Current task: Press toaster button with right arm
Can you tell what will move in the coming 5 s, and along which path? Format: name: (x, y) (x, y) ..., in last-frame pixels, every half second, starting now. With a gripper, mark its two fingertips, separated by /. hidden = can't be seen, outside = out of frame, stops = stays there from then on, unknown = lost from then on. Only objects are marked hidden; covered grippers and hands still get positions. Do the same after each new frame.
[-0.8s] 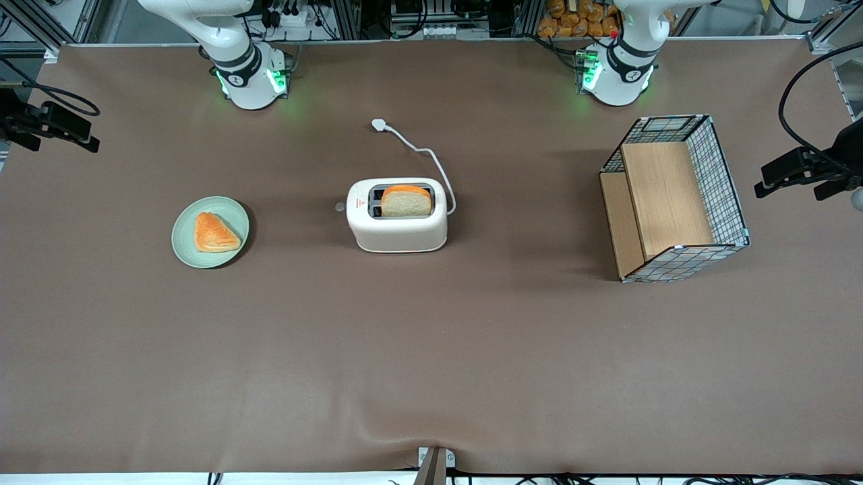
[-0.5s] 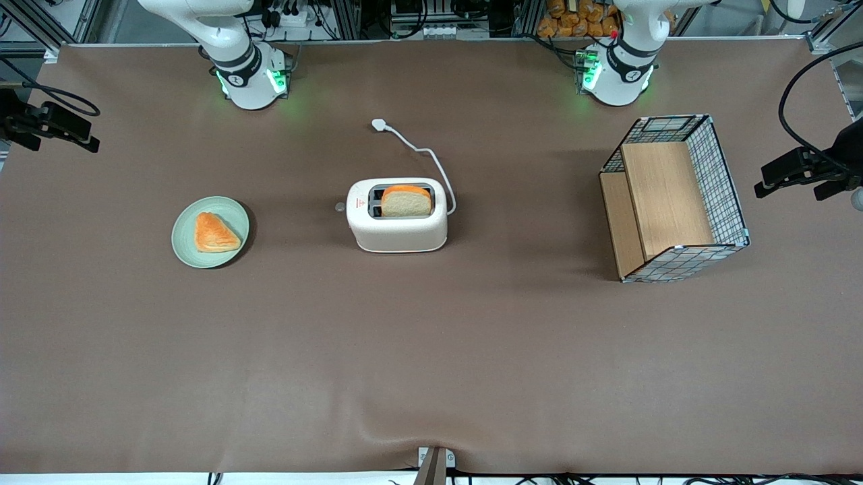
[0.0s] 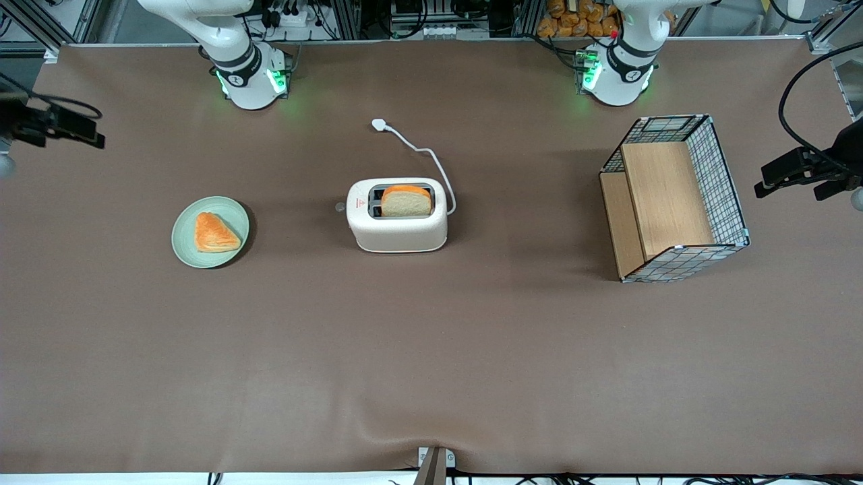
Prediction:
gripper: (49, 141)/(103, 142) (142, 172)/(191, 164) (219, 183)/(258, 174) (290, 187)/(317, 179) (327, 194)/(327, 194) (342, 201)/(342, 201) (344, 208)/(345, 208) (346, 211)/(346, 211) (345, 213)/(345, 213) (345, 213)/(345, 213) (312, 225)/(322, 224)

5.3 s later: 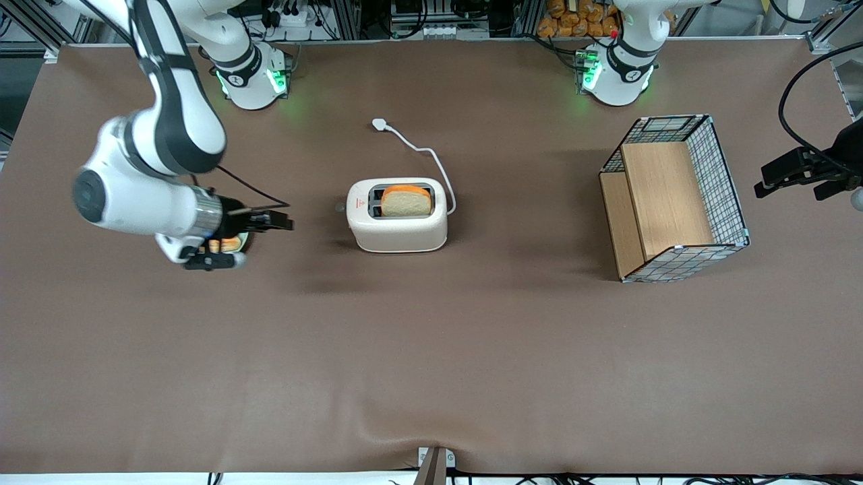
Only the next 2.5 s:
gripper: (267, 228)/(292, 226) (158, 209)/(200, 205) (95, 182)/(143, 180) (60, 165)/(111, 165) (56, 152)/(107, 155) (52, 150)/(103, 154)

